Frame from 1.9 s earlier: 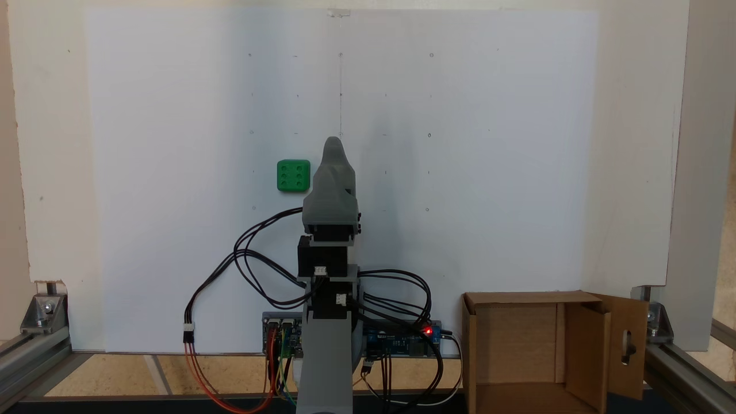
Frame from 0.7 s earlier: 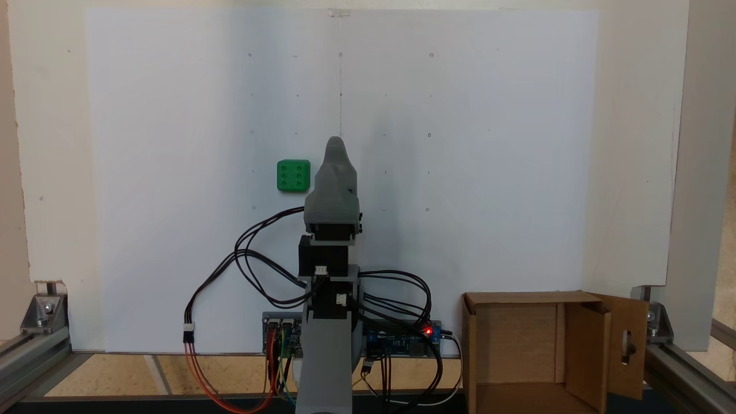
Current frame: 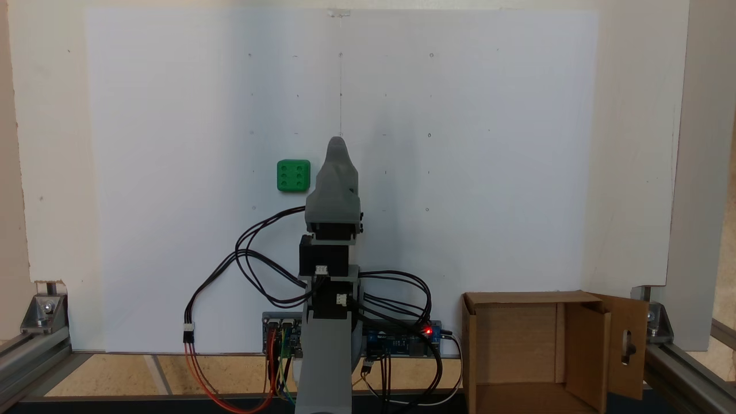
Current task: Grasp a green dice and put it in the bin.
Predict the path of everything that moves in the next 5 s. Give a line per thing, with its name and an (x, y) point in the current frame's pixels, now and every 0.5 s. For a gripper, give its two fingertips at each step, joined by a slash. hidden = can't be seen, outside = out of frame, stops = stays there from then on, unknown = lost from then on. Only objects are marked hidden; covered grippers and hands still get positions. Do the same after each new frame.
gripper: (329, 178)/(334, 159) (330, 104)/(335, 111) (327, 119)/(321, 156) (323, 176)/(315, 224) (306, 148)/(300, 196) (296, 149)/(293, 197) (289, 147)/(288, 193) (292, 148)/(290, 194) (291, 143)/(287, 188) (287, 142)/(285, 186) (294, 138)/(290, 180)

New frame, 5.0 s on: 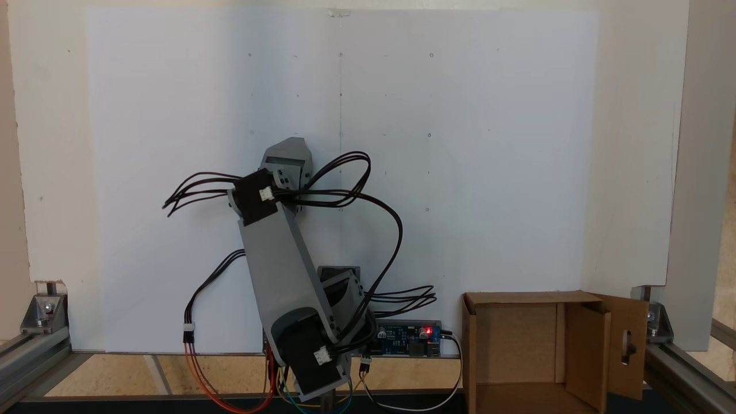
green dice: (293, 175) hidden hidden (519, 290) (521, 318) (530, 326) stops
gripper: (294, 138)/(290, 180) (299, 156)/(296, 177) (340, 123)/(327, 146) (526, 218)/(499, 229) (580, 346)/(553, 347) (593, 342)/(540, 346) (608, 158)/(548, 180) (320, 79)/(323, 117) (329, 103)/(331, 124) (330, 128)/(332, 129) (324, 182)/(330, 159)

